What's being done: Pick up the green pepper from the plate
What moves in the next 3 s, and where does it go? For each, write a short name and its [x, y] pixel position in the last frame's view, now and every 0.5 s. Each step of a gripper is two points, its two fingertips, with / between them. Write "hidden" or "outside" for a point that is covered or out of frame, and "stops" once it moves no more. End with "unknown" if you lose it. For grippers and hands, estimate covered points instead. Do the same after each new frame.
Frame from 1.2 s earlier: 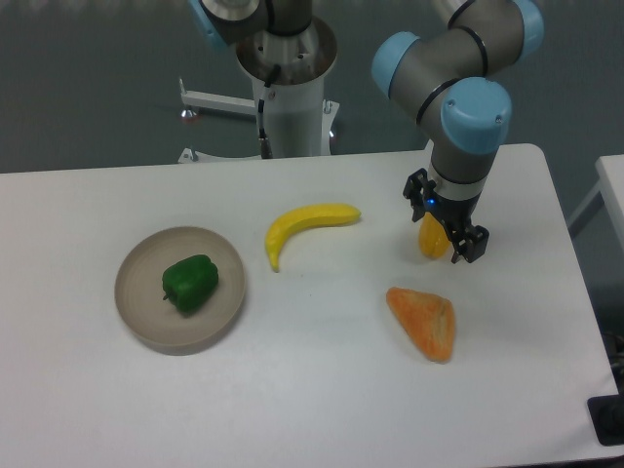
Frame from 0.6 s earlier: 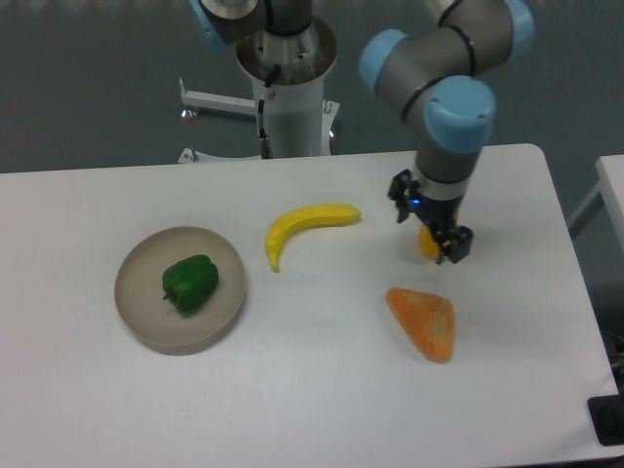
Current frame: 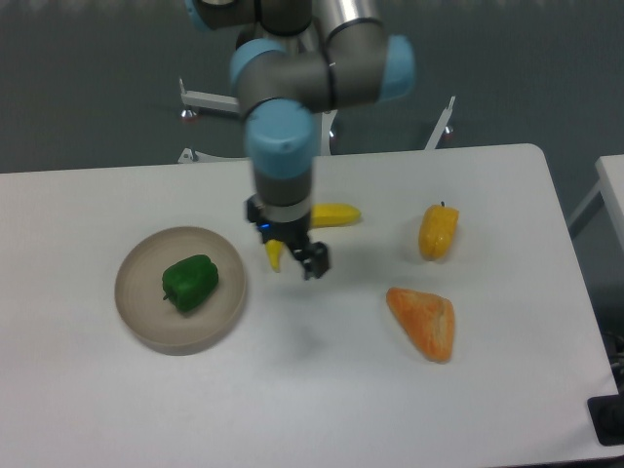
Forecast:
green pepper: [190, 283] [190, 283] [190, 283] [197, 281] [252, 274] [327, 264] [390, 252]
gripper: [306, 274]/[266, 242] [229, 280]/[188, 252] [207, 286]/[169, 258] [196, 290]/[188, 285] [244, 276]/[239, 273] [344, 255]/[339, 251] [416, 246]/[411, 240]

